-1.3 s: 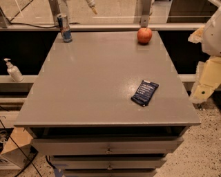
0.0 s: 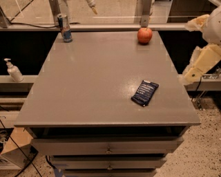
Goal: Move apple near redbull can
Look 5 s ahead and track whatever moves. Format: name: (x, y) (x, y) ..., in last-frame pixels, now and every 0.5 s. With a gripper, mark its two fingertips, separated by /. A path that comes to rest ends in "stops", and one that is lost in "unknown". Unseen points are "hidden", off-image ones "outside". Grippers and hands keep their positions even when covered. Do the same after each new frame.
robot gripper with yellow fingers: (182, 81)/(186, 27) (171, 77)/(182, 27) (161, 72)/(178, 28) (153, 65)/(174, 27) (148, 54)/(172, 25) (146, 48)/(169, 25) (144, 46)/(167, 25) (140, 46)/(165, 25) (135, 44)/(160, 27) (131, 43)/(154, 28) (127, 42)/(149, 28)

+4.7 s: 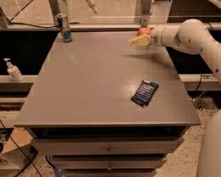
red apple: (145, 36) (144, 36) (142, 36) (140, 31) (136, 22) (129, 23) (116, 26) (102, 29) (89, 33) (80, 36) (77, 38)
robot gripper with yellow fingers: (129, 43)/(152, 28) (129, 41)/(147, 29) (133, 37)/(140, 30) (132, 32)/(138, 26) (127, 23)/(134, 16) (121, 25)/(128, 17) (108, 27)/(115, 19) (94, 30)/(101, 22) (81, 35)/(88, 26) (72, 39)/(80, 30) (68, 41)/(78, 31)

